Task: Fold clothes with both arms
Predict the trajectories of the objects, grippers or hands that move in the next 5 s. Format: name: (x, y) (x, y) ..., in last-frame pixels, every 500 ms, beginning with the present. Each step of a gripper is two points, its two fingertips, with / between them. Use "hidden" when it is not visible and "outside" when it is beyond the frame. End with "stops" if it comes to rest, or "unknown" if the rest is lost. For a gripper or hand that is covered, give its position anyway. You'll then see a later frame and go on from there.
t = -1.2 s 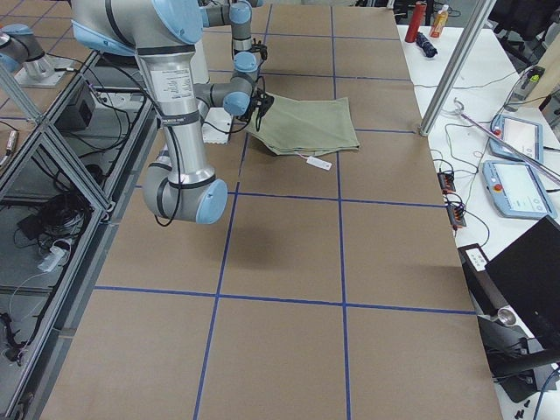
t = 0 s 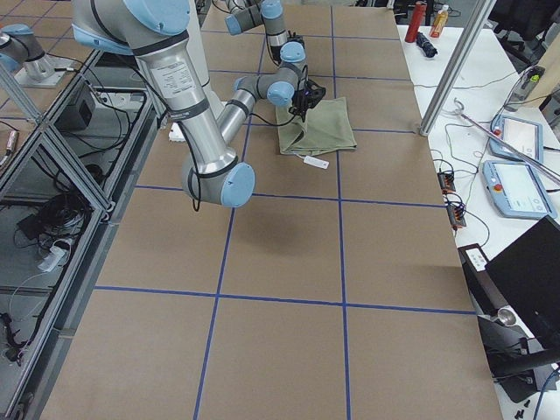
robot's left gripper: (289, 87)/(289, 87) (308, 93)/(309, 93) (317, 94)/(317, 95) (342, 94)/(344, 96) (359, 72)/(365, 80) (350, 50)/(353, 59) (343, 14)/(340, 25) outside outside outside/(310, 1) outside
robot's right gripper: (306, 116)/(305, 117) (320, 118)/(320, 118) (330, 121)/(329, 122) (346, 126)/(343, 129) (367, 130)/(356, 143) (384, 151)/(377, 169) (373, 203)/(375, 226) (342, 249)/(348, 278) (323, 267)/(326, 297) (319, 269)/(319, 300) (313, 257)/(312, 288)

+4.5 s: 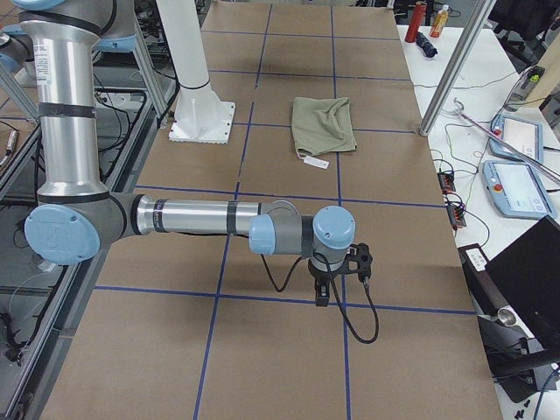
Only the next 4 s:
robot's right gripper: (319, 268)/(319, 299) (313, 257)/(311, 288) (304, 264)/(300, 295) (303, 266)/(300, 297) (305, 264)/(302, 295) stops

